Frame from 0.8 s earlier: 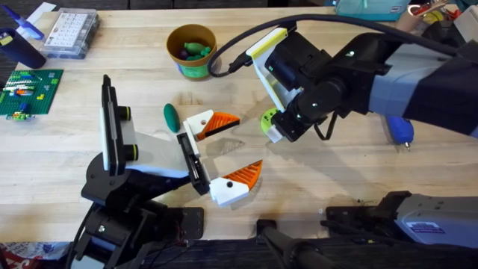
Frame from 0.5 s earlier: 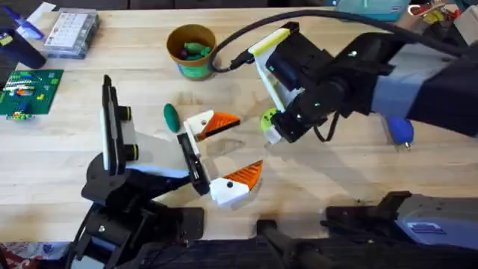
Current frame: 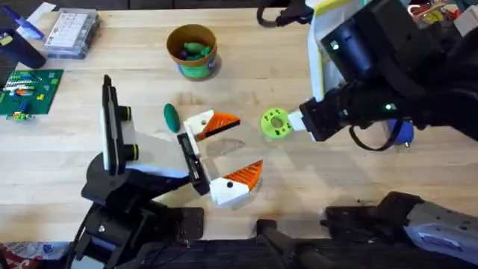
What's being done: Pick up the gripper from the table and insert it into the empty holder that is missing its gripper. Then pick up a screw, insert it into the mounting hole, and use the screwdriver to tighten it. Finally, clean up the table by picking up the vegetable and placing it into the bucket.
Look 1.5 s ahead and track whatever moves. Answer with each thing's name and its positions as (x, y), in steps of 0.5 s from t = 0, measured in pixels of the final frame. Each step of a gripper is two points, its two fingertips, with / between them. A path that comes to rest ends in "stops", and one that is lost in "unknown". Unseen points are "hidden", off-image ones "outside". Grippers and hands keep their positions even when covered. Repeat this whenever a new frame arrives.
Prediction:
right gripper: (300, 120)/(321, 91) (277, 133)/(297, 108) (271, 132)/(291, 114) (271, 132)/(290, 114)

